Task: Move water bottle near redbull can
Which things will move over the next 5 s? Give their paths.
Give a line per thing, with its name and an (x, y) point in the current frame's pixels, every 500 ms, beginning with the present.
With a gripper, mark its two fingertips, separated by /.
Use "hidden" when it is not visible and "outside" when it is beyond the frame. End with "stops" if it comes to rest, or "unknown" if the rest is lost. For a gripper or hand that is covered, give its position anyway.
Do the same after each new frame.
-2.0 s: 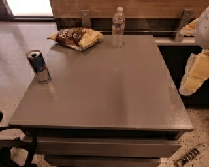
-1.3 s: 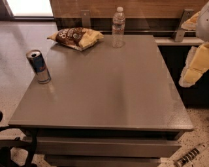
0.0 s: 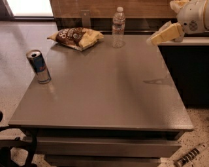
robot gripper: (149, 42)/(171, 4) (148, 41)/(172, 4) (143, 38)/(168, 5) (135, 33)/(161, 6) (127, 29)/(155, 7) (120, 28)/(144, 9) (114, 29)/(136, 11) (113, 30)/(131, 16) (113, 27)/(125, 19) (113, 26)/(120, 20) (113, 26)/(119, 21)

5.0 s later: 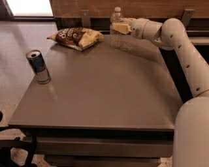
clear plastic water bottle: (116, 29) (116, 27) (117, 20) (110, 24) (103, 29) (94, 36) (85, 43) (82, 46) (78, 49) (71, 54) (64, 58)
robot gripper: (113, 26)/(119, 21) (112, 24)/(119, 18) (112, 19)/(120, 12) (106, 23)/(114, 14) (98, 29)/(106, 19) (90, 37)/(97, 25) (81, 45)/(88, 31) (77, 47)/(85, 33) (73, 49)/(81, 35) (65, 55)/(73, 41) (58, 59)/(66, 45)

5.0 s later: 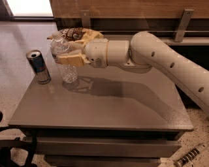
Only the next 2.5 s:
clear plastic water bottle: (64, 58) (63, 61) stops
robot gripper: (58, 59)/(66, 45) (57, 61)/(65, 48) (56, 64)/(65, 52) (56, 65)/(65, 52) (56, 67)/(66, 52) (56, 68)/(66, 52)

